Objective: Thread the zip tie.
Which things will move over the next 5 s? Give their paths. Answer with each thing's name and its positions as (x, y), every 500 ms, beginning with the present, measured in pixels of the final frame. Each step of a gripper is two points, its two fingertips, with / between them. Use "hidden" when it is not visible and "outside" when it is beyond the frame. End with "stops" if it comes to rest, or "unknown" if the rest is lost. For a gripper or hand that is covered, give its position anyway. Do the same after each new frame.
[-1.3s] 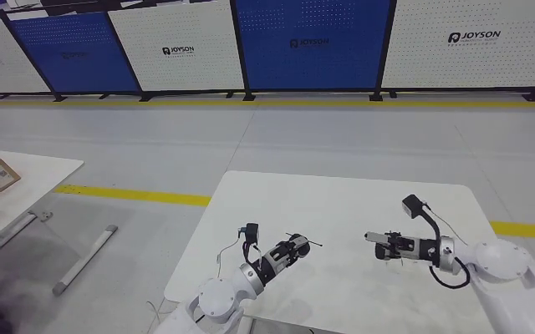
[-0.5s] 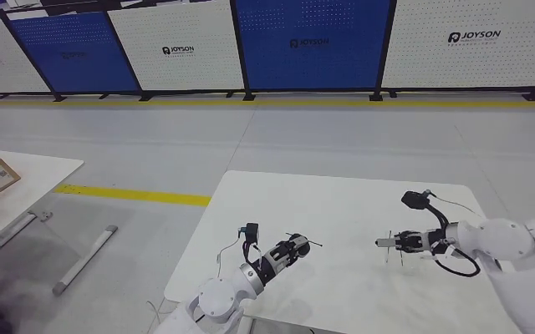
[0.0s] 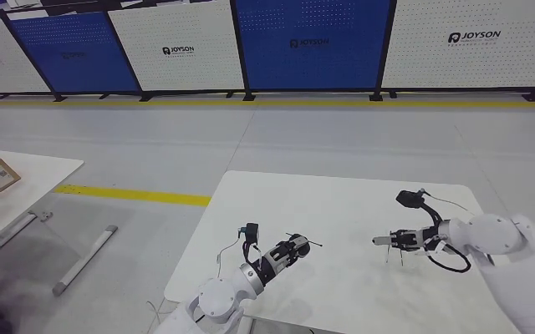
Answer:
black zip tie: (401, 249) (401, 249) (401, 249) (401, 249) (401, 249) (401, 249) (401, 249) (401, 249) (401, 248) (401, 246) (406, 239)
robot's right gripper: (374, 241)/(404, 241) (389, 241)/(430, 241) (385, 238)/(428, 245) (383, 239)/(426, 246) (379, 240)/(424, 247) (386, 243)/(421, 249) (394, 246)/(410, 250) (395, 245)/(407, 248) (392, 245)/(407, 249) (399, 245)/(400, 245) (401, 235)/(402, 235)

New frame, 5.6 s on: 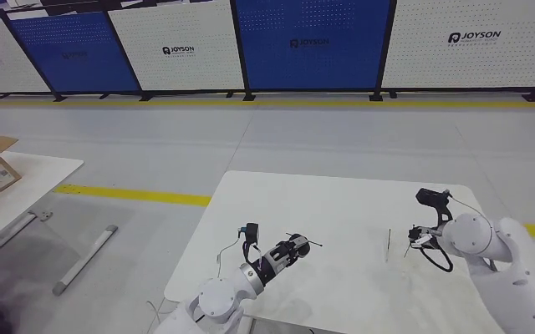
black zip tie: (304, 239) (304, 239) (305, 236) (310, 238) (313, 240) (313, 240) (318, 230) (324, 235) (316, 235) stops
black zip tie: (410, 240) (410, 222) (411, 221) (415, 219) (412, 221) (400, 230) stops
robot's left gripper: (307, 236)/(307, 236) (307, 236)/(307, 236) (306, 236)/(306, 236) (316, 237)/(316, 237) (316, 237)/(316, 236) (316, 237)/(316, 236) (321, 228)/(322, 227) (327, 233)/(327, 233) (317, 228)/(317, 228) (314, 235)/(314, 235) (321, 232)/(321, 232)
robot's right gripper: (409, 238)/(410, 238) (409, 218)/(409, 218) (407, 220)/(407, 220) (416, 214)/(417, 214) (416, 214)/(417, 214) (400, 226)/(401, 226) stops

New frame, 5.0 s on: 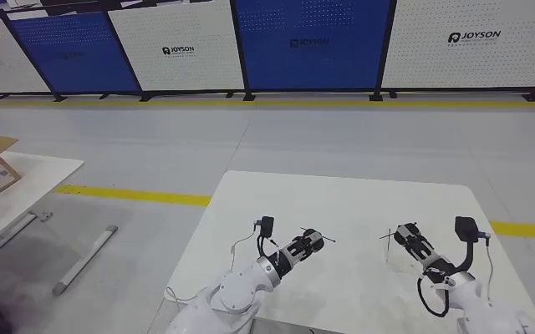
black zip tie: (398, 231) (386, 239) (369, 241) (368, 242) (367, 243) (366, 244) (366, 244) (365, 243) (362, 242) stops
robot's right gripper: (398, 226)/(398, 226) (386, 234)/(387, 234) (369, 236)/(369, 236) (368, 236)/(368, 236) (368, 235)/(368, 235) (364, 242)/(364, 242) (367, 238)/(367, 239) (364, 237)/(365, 237) (363, 235)/(363, 235) stops

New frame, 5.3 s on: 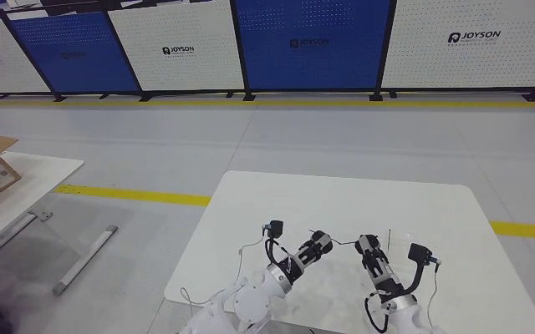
robot's left gripper: (330, 234)/(330, 234) (329, 230)/(329, 230) (331, 232)/(331, 232) (333, 234)/(333, 233) (333, 239)/(336, 236) (335, 240)/(337, 238) (336, 240)/(337, 240) (338, 239)/(338, 239) (339, 240)/(340, 240) (337, 244)/(343, 240) (332, 239)/(336, 236)

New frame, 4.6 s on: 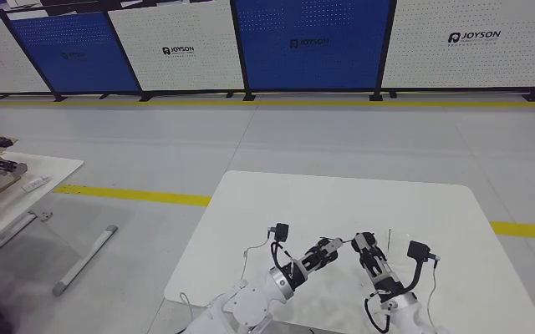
black zip tie: (332, 240) (329, 242) (328, 242) (327, 241) (327, 242) (321, 231) (319, 231) (320, 232) (325, 236) (330, 240) (333, 242)
black zip tie: (356, 239) (355, 240) (354, 240) (354, 240) (354, 240) (339, 227) (339, 226) (340, 227) (345, 232) (350, 236) (353, 239)
robot's left gripper: (333, 244)/(341, 239) (333, 239)/(335, 237) (334, 238)/(335, 238) (334, 240)/(337, 238) (335, 238)/(335, 238) (326, 226)/(326, 226) (323, 224)/(323, 223) (324, 225)/(324, 225) (329, 229)/(329, 229) (337, 236)/(337, 236) (339, 239)/(339, 239)
robot's right gripper: (356, 233)/(357, 233) (356, 235)/(356, 235) (356, 234)/(356, 234) (355, 234)/(355, 234) (355, 234)/(355, 234) (349, 240)/(367, 244) (353, 240)/(382, 244) (344, 248)/(381, 241) (339, 251)/(380, 238) (337, 246)/(356, 238) (338, 244)/(349, 239)

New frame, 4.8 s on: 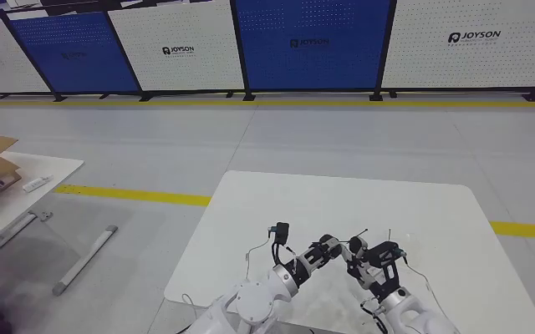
black zip tie: (353, 239) (353, 238) (353, 238) (352, 238) (351, 238) (351, 239) (351, 239) (350, 241) (348, 242) (345, 243) (342, 242)
robot's right gripper: (336, 246)/(352, 238) (341, 242)/(344, 240) (340, 242)/(340, 242) (342, 242)/(348, 240) (337, 246)/(352, 239) (341, 242)/(349, 238) (343, 241)/(343, 241) stops

